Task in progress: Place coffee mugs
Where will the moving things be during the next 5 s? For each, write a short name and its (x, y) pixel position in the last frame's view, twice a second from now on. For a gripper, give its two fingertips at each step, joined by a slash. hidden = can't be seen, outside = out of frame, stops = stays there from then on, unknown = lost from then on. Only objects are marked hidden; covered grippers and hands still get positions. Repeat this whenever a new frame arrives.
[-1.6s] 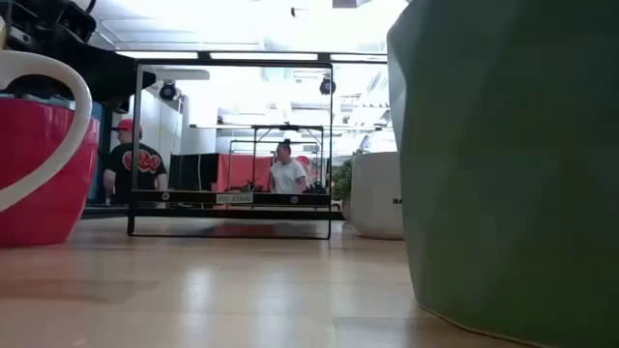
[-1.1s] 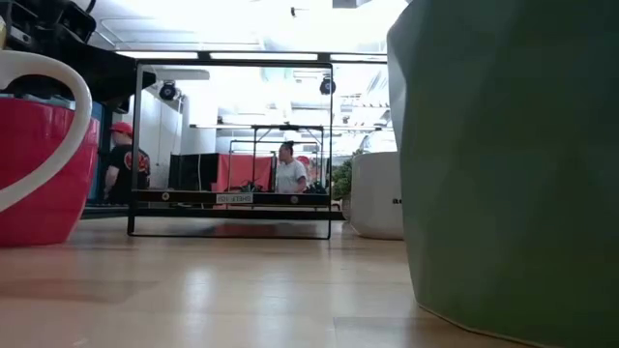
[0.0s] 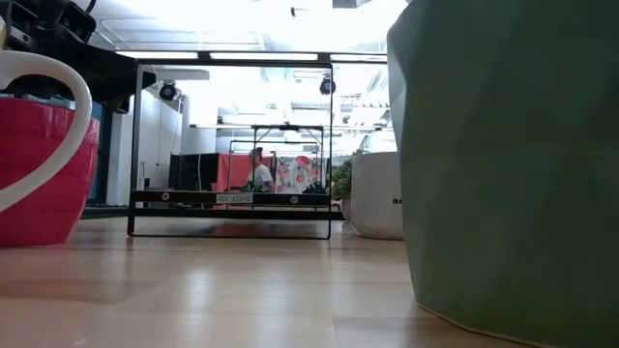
robot's left gripper: (155, 79)/(137, 68) (155, 79)/(137, 68) (155, 71)/(138, 57) (155, 69)/(138, 59) (163, 53)/(156, 42) (162, 62)/(152, 52) (166, 67)/(161, 58) (165, 67)/(158, 58) (165, 69)/(159, 60) (165, 71)/(159, 60) (166, 76)/(163, 66)
robot's right gripper: (476, 106)/(476, 106) (476, 106)/(476, 106) (475, 106)/(475, 106) (475, 106)/(475, 106) (470, 80)/(470, 80) (474, 63)/(474, 63) (471, 67)/(471, 67) (427, 46)/(428, 49) (410, 96)/(413, 97) (416, 138)/(416, 140) (407, 141)/(406, 141)

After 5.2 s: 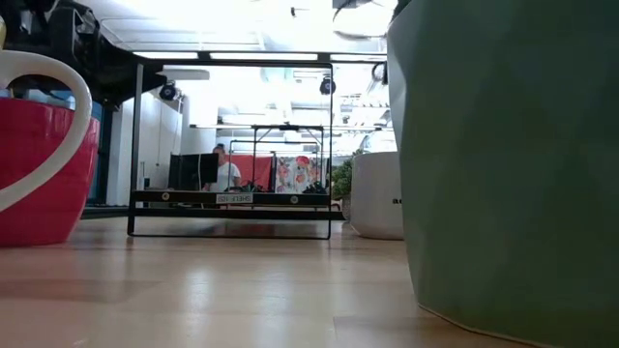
red and white patterned mug: hidden hidden hidden (370, 127) (336, 99) (294, 90) (282, 131) (288, 151) (293, 162) (284, 162) (280, 161)
robot's left gripper: (166, 78)/(163, 68) (166, 82)/(163, 73) (166, 86)/(163, 78) (166, 86)/(162, 77) (166, 86)/(162, 77) (166, 86)/(160, 77) (168, 94)/(162, 86) stops
robot's right gripper: (398, 167)/(396, 166) (392, 200)/(390, 197) (388, 204)/(388, 203) (383, 176)/(383, 176) (327, 81)/(327, 81) (278, 99)/(278, 99) (275, 145)/(275, 145) (280, 160)/(280, 160) (288, 171)/(288, 171) (277, 169)/(279, 170) (265, 146)/(269, 147)

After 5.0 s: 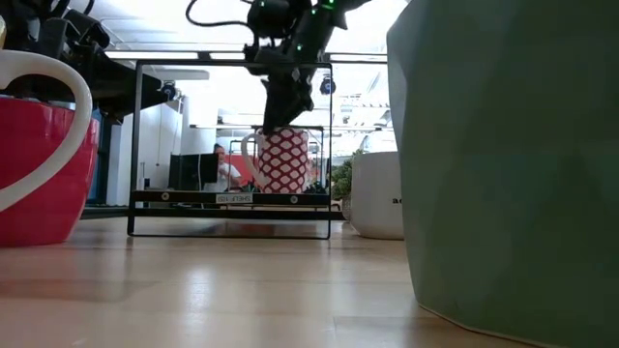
red and white patterned mug: (280, 161) (280, 161) (280, 161) (280, 161) (280, 161) (281, 161) (262, 160) (250, 155) stops
robot's left gripper: (168, 96)/(162, 87) (168, 98)/(162, 88) (167, 98)/(160, 88) (167, 98)/(160, 88) (168, 106)/(161, 97) stops
robot's right gripper: (265, 146)/(269, 147) (283, 131)/(286, 129) (287, 137)/(290, 137) (288, 145)/(291, 146) (283, 171)/(285, 171) (275, 171)/(278, 171) (272, 168)/(272, 168) (259, 159)/(259, 159) (264, 164)/(264, 164) (257, 163)/(257, 163) (256, 160)/(258, 161)

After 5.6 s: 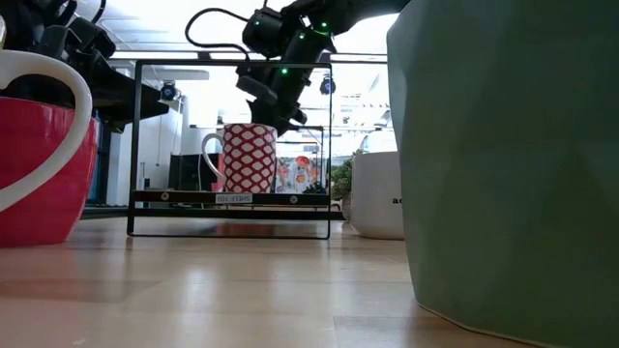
robot's left gripper: (168, 108)/(162, 99) (168, 109)/(161, 100) (168, 120)/(161, 111) (170, 116)/(163, 107) (177, 84)/(176, 78) (185, 33)/(186, 28) (235, 68)/(234, 68) (253, 116)/(250, 115) (251, 126)/(248, 124) (255, 127)/(253, 124) (257, 158)/(254, 157)
robot's right gripper: (251, 158)/(257, 159) (274, 98)/(278, 100) (339, 90)/(339, 95) (398, 90)/(395, 96) (402, 109)/(399, 114) (398, 118)/(396, 123) (402, 133)/(399, 138) (404, 140)/(401, 145) (407, 148)/(404, 153) stops

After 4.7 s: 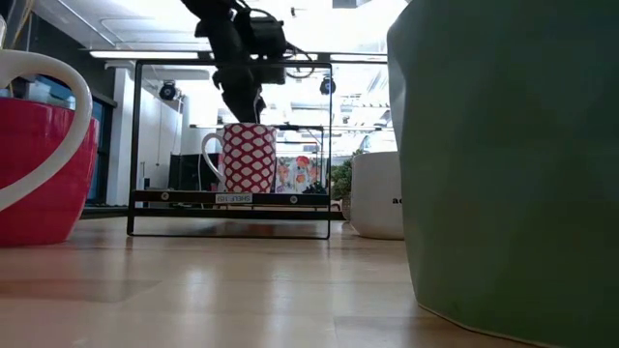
red and white patterned mug: (245, 159) (243, 159) (238, 160) (235, 160) (233, 156) (226, 160) (226, 167) (231, 168) stops
robot's left gripper: (257, 139)/(254, 137) (256, 163)/(252, 162) (252, 164)/(251, 164) (246, 161)/(246, 161) (242, 151)/(242, 151) (236, 159)/(235, 159) stops

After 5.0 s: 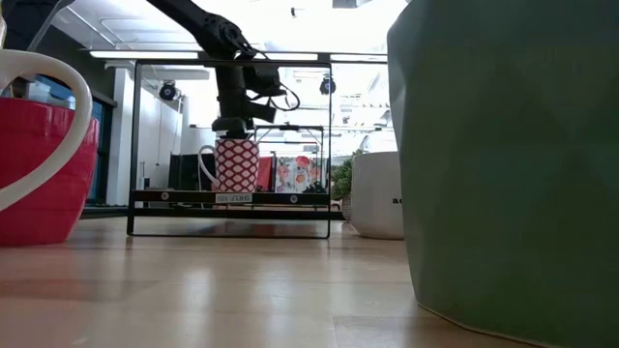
robot's left gripper: (239, 162)/(239, 162) (240, 161)/(240, 162) (240, 161)/(239, 162) (240, 158)/(237, 162) (244, 148)/(241, 153) (245, 106)/(244, 110) (188, 67)/(183, 60) (114, 85)/(103, 71) (117, 72)/(105, 55) (133, 63)/(124, 49) (175, 65)/(168, 58)
robot's right gripper: (406, 149)/(404, 153) (406, 149)/(404, 153) (406, 149)/(404, 153) (406, 149)/(404, 153) (407, 150)/(405, 154) (408, 151)/(405, 155) (408, 148)/(405, 153) (408, 128)/(406, 134) (408, 123)/(405, 128) (406, 110)/(403, 116) (405, 109)/(403, 115)

